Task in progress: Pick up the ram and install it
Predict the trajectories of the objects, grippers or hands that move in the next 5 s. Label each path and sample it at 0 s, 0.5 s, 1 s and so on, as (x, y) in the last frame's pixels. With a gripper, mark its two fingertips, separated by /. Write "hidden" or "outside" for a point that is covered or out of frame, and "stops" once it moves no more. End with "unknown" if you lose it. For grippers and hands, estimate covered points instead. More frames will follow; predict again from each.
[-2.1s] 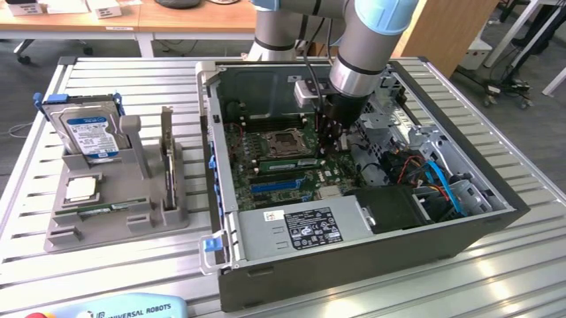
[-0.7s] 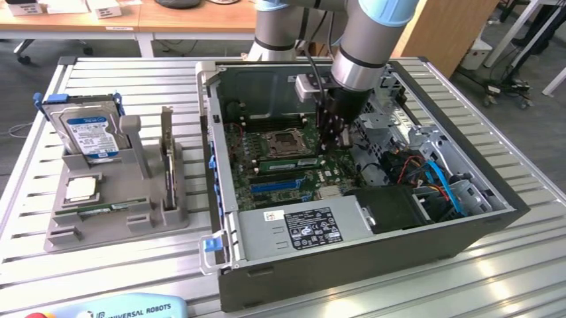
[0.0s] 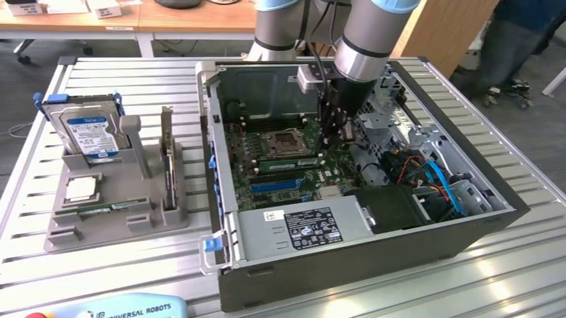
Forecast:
gripper: (322, 148)/(322, 148) (323, 147)/(323, 147) (322, 147)/(322, 147) (318, 147)/(318, 147) (312, 148)/(312, 148) (307, 148)/(307, 148) (301, 149)/(302, 149) (296, 149)/(296, 149) (291, 150)/(291, 150) (286, 150)/(286, 150) (281, 151)/(281, 151)

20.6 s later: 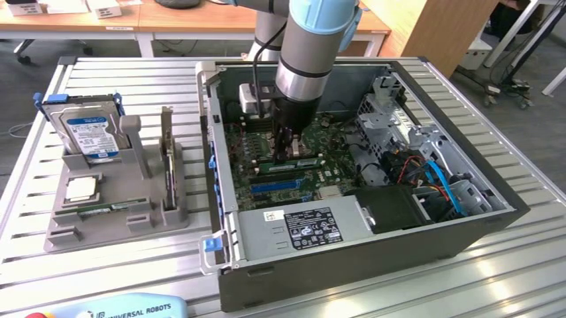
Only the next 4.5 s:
gripper: (278, 163)/(278, 163) (278, 163)/(278, 163) (278, 163)/(278, 163) (279, 160)/(279, 160) (279, 157)/(279, 157) (280, 153)/(280, 153) (281, 150)/(281, 150) stops

